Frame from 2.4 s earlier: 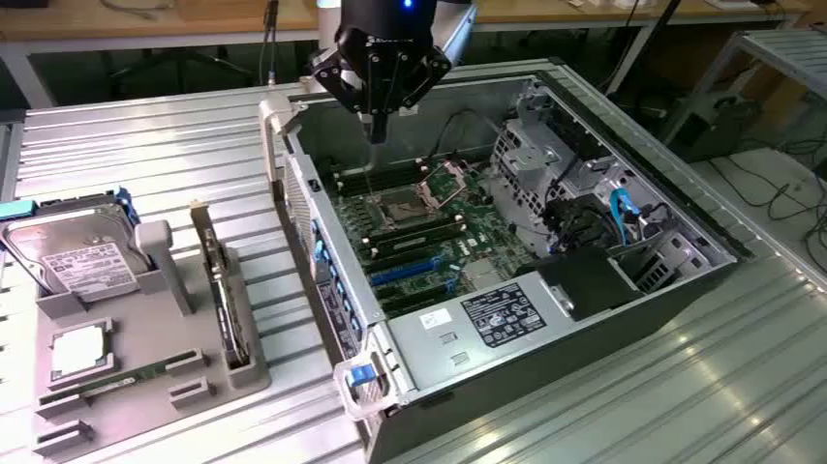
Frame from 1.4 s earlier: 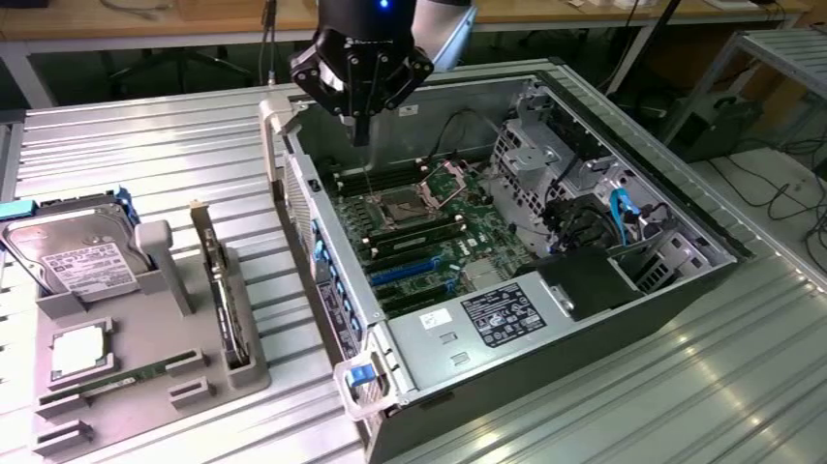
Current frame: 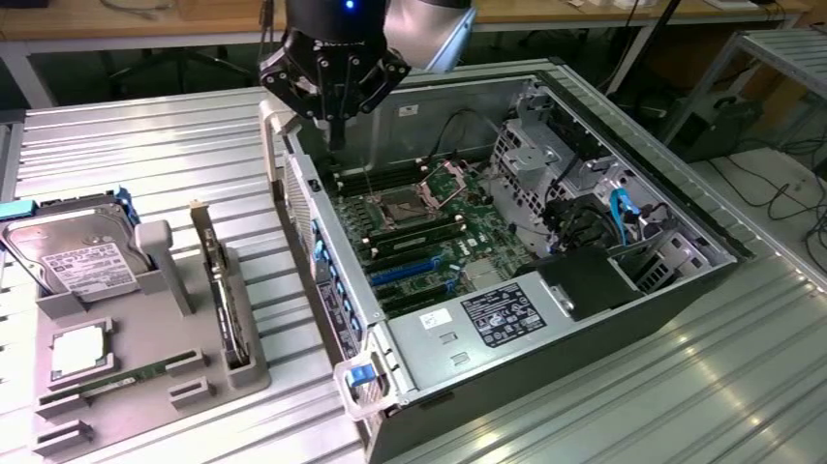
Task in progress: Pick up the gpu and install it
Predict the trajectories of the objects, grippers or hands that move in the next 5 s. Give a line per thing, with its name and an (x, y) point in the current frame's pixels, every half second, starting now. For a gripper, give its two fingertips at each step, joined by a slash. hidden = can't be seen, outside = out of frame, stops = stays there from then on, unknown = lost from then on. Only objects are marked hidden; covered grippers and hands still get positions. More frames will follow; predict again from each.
gripper: (335, 143)/(334, 143) (326, 145)/(325, 145) (319, 146)/(318, 146) (312, 147)/(311, 147) (305, 148)/(304, 148) (298, 149)/(297, 149) (291, 150)/(290, 151) (282, 152)/(282, 152) (275, 153)/(274, 153) (268, 154)/(267, 154) (258, 156)/(257, 156)

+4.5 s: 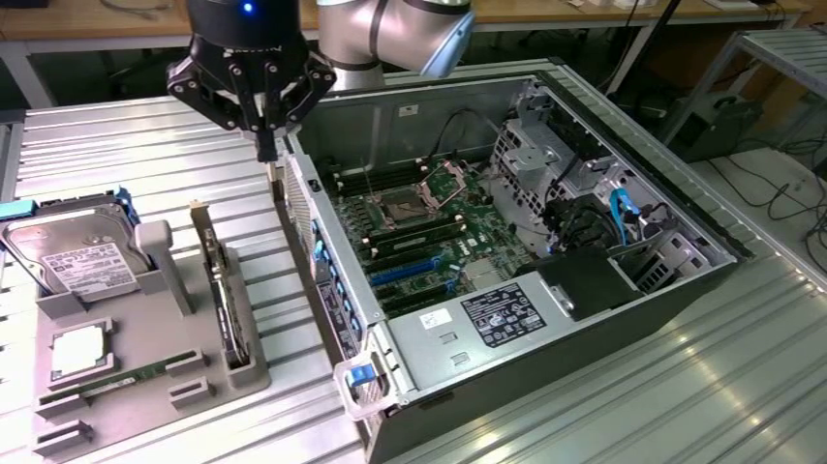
gripper: (268, 154)/(267, 154) (258, 156)/(257, 156) (248, 158)/(248, 158) (239, 159)/(238, 159) (230, 161)/(229, 161) (221, 162)/(220, 162) (211, 164)/(211, 164) (202, 165)/(201, 166) (188, 168)/(188, 168) (182, 174)/(181, 174) (183, 184)/(183, 184)

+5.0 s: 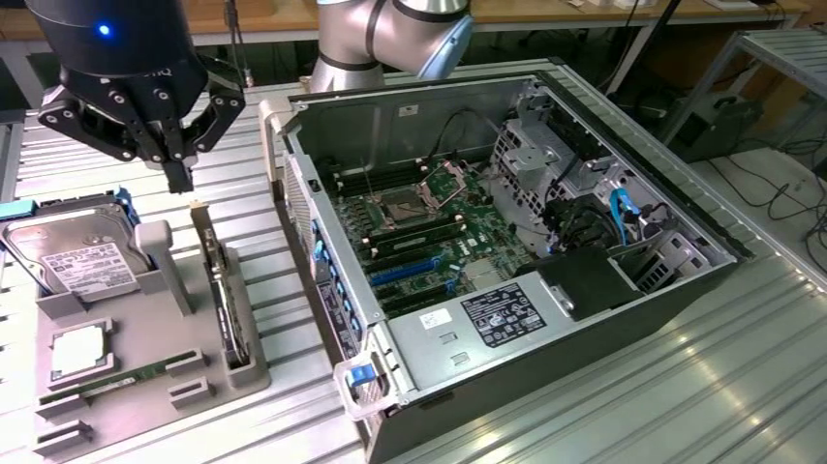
gripper: (183, 184)/(183, 184) (184, 194)/(183, 195) (184, 202)/(183, 203) (184, 204)/(183, 204) (184, 204)/(183, 204) (184, 204)/(183, 204) (192, 202)/(174, 205) (211, 197)/(153, 207) (213, 199)/(147, 209) (212, 205)/(146, 215) (214, 212)/(149, 224)

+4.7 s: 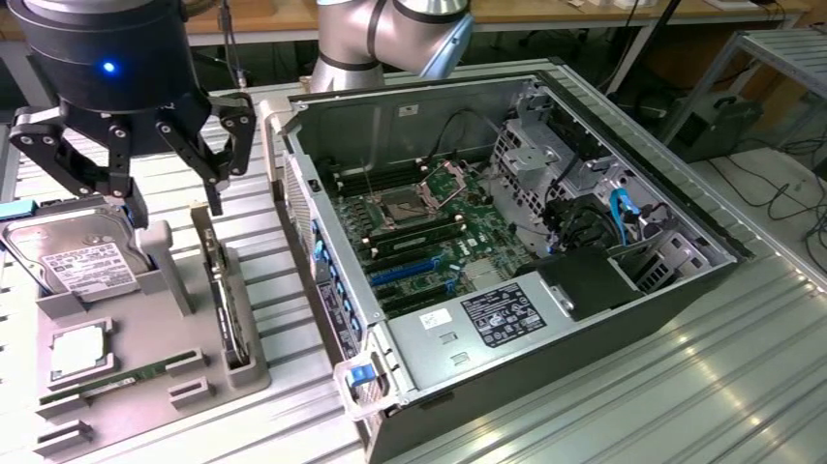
gripper: (213, 208)/(147, 219) (215, 215)/(150, 227) (215, 220)/(151, 232) (215, 222)/(151, 234) (216, 224)/(152, 236) (216, 226)/(153, 238) (216, 229)/(153, 242) (217, 232)/(155, 244) stops

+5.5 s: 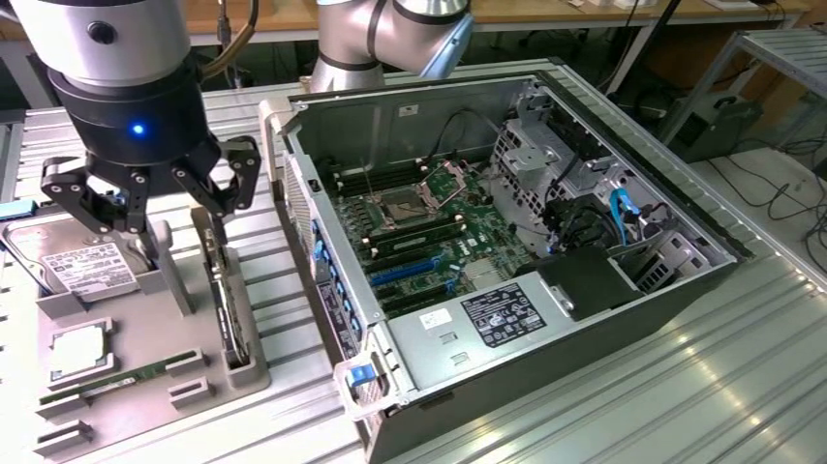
gripper: (219, 238)/(158, 250) (221, 240)/(161, 252) (225, 240)/(166, 252) (226, 241)/(166, 253) (226, 242)/(167, 254) (227, 245)/(168, 257) (228, 249)/(170, 261) (230, 251)/(172, 264) stops

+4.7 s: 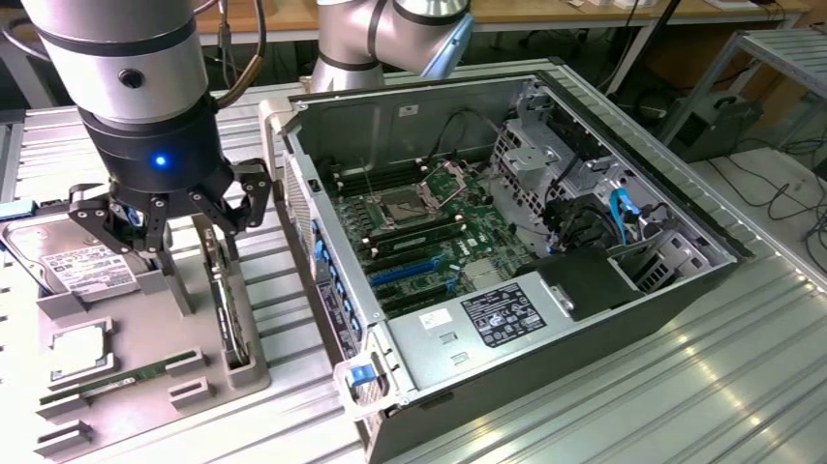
gripper: (230, 254)/(173, 267) (231, 256)/(174, 269) (232, 257)/(175, 270) (232, 260)/(176, 273) (233, 262)/(178, 275) (235, 264)/(179, 277) (236, 266)/(181, 279) (237, 269)/(183, 283) (239, 272)/(185, 286) stops

